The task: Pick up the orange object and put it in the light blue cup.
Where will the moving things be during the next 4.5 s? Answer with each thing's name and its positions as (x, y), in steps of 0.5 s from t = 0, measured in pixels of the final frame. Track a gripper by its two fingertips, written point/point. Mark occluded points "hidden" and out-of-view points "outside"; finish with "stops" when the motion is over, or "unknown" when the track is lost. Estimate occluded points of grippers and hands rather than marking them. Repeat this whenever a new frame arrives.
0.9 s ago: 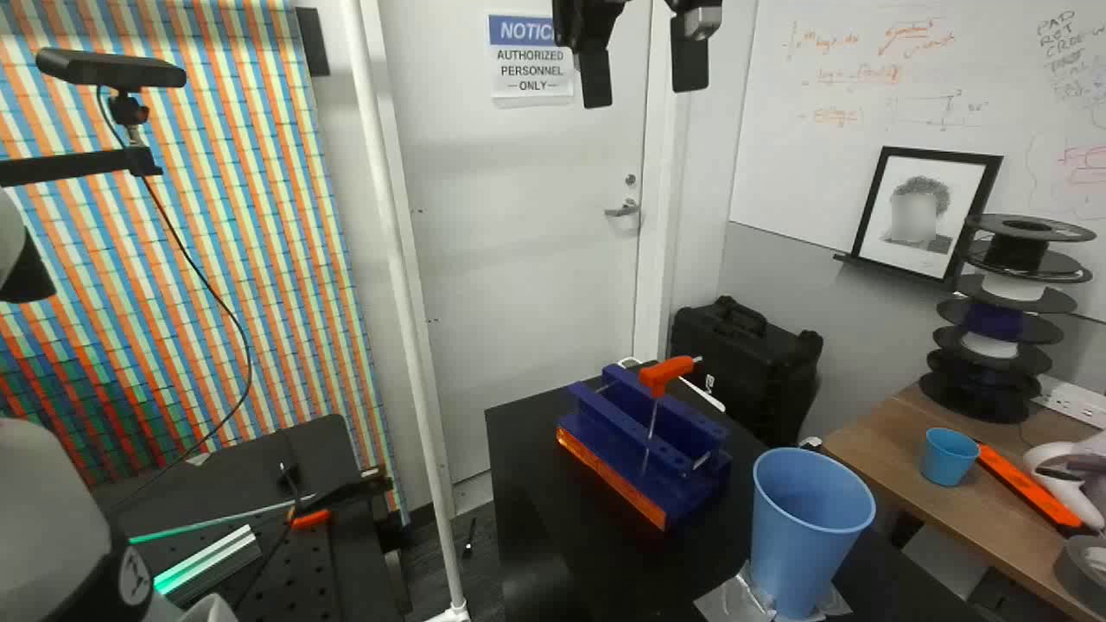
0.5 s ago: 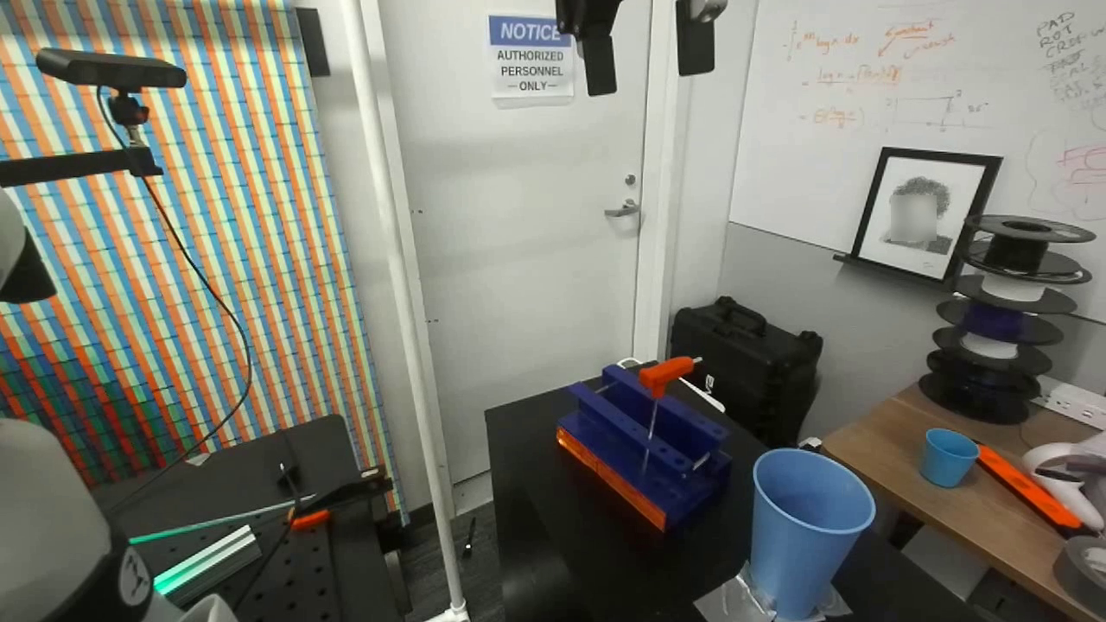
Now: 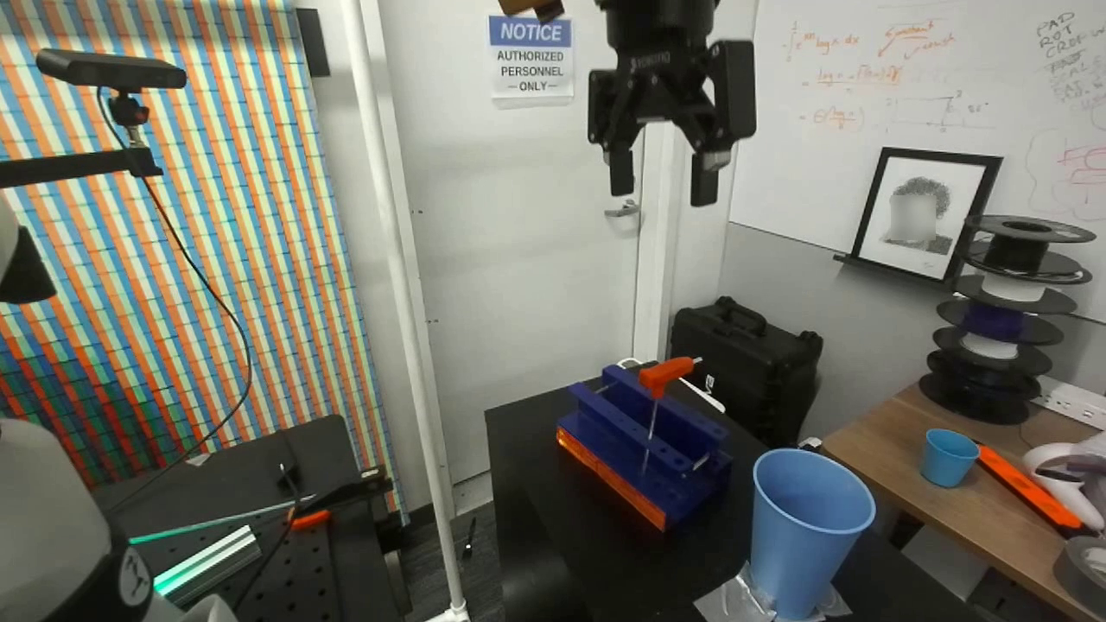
orange T-handle hex key: (660, 392) (660, 392) (660, 392) (657, 383) (654, 373) (660, 295) (781, 281) (796, 347) (793, 425) (791, 466)
gripper: (704, 204)/(627, 197) (694, 326)/(627, 301) (685, 383)/(620, 354) (686, 389)/(647, 373) (674, 363)/(660, 357) (681, 276)/(667, 272) (810, 237)/(786, 235) (848, 319)/(823, 314) (836, 390)/(784, 370) unknown

